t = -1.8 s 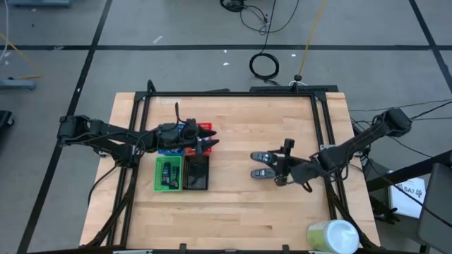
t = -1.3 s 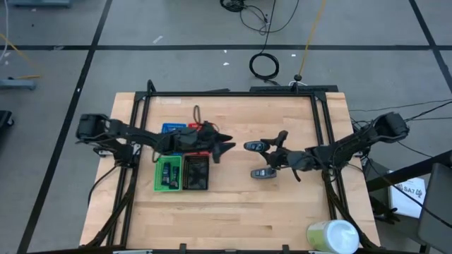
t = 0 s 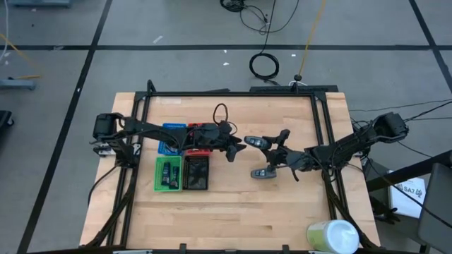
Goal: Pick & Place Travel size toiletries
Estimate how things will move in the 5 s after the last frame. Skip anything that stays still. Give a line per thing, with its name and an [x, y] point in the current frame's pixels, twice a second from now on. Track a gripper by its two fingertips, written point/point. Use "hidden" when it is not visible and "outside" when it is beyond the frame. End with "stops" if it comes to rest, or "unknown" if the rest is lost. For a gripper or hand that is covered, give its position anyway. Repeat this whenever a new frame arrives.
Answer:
robot's left gripper: [242, 141]/[246, 146] [241, 136]/[245, 141] [244, 136]/[248, 141] [250, 141]/[253, 146] [253, 143]/[256, 148] [254, 145]/[256, 149] [253, 143]/[254, 146] [223, 149]/[224, 153] [192, 170]/[194, 175] [195, 172]/[198, 179] [194, 168]/[199, 181]
robot's right gripper: [259, 146]/[262, 137] [258, 147]/[261, 138] [257, 148]/[260, 139] [256, 149]/[260, 139] [256, 150]/[259, 141] [256, 150]/[259, 141] [256, 153]/[260, 142] [265, 147]/[272, 135] [269, 147]/[276, 135] stops

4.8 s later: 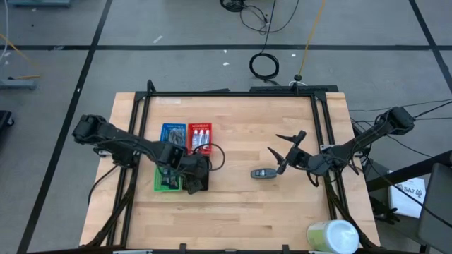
dark gray toiletry bottle: [263, 174] [263, 174] [263, 174] [263, 174] [262, 174] [261, 169] [260, 163] [258, 154] [255, 142] stops
robot's left gripper: [194, 170]/[199, 182] [196, 165]/[201, 178] [220, 146]/[222, 162] [225, 132]/[227, 147] [224, 129]/[228, 143] [228, 132]/[232, 146] [230, 130]/[234, 144] [230, 130]/[234, 144] [228, 127]/[235, 138] [231, 129]/[237, 138] [244, 136]/[249, 145]
robot's right gripper: [269, 147]/[276, 135] [269, 147]/[276, 135] [261, 173]/[262, 160] [265, 178]/[266, 167] [267, 180]/[266, 170] [266, 178]/[265, 169] [264, 169]/[264, 159] [264, 160]/[265, 151] [258, 145]/[261, 136] stops

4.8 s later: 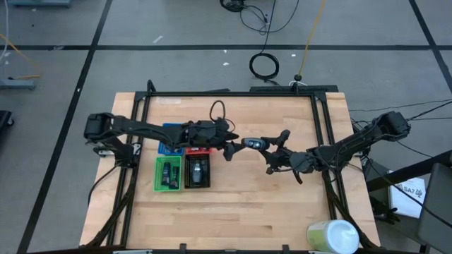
dark gray toiletry bottle: [255, 143] [255, 144] [255, 144] [255, 143] [254, 141] [238, 133] [220, 144] [204, 160] [194, 170] hidden hidden
robot's left gripper: [239, 136]/[245, 145] [249, 139]/[254, 147] [251, 139]/[256, 147] [252, 140]/[254, 145] [252, 138]/[254, 140] [239, 129]/[240, 132] [224, 149]/[225, 154] [200, 171]/[202, 175] [198, 170]/[199, 174] [198, 172]/[199, 176] [197, 166]/[200, 174]
robot's right gripper: [257, 147]/[261, 138] [257, 147]/[261, 138] [257, 147]/[261, 138] [257, 147]/[261, 138] [257, 148]/[261, 138] [261, 150]/[267, 135] [273, 170]/[272, 155] [291, 177]/[284, 163] stops

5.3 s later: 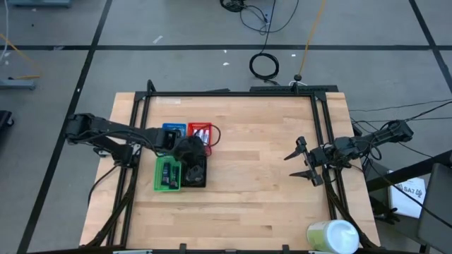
robot's left gripper: [200, 163]/[203, 171] [207, 157]/[208, 166] [196, 165]/[192, 178] [178, 155]/[175, 168] [178, 155]/[175, 167] [178, 149]/[177, 160] stops
robot's right gripper: [290, 174]/[285, 160] [290, 174]/[285, 160] [293, 166]/[289, 152] [295, 164]/[292, 150] [292, 165]/[288, 152] [288, 169]/[285, 155] stops

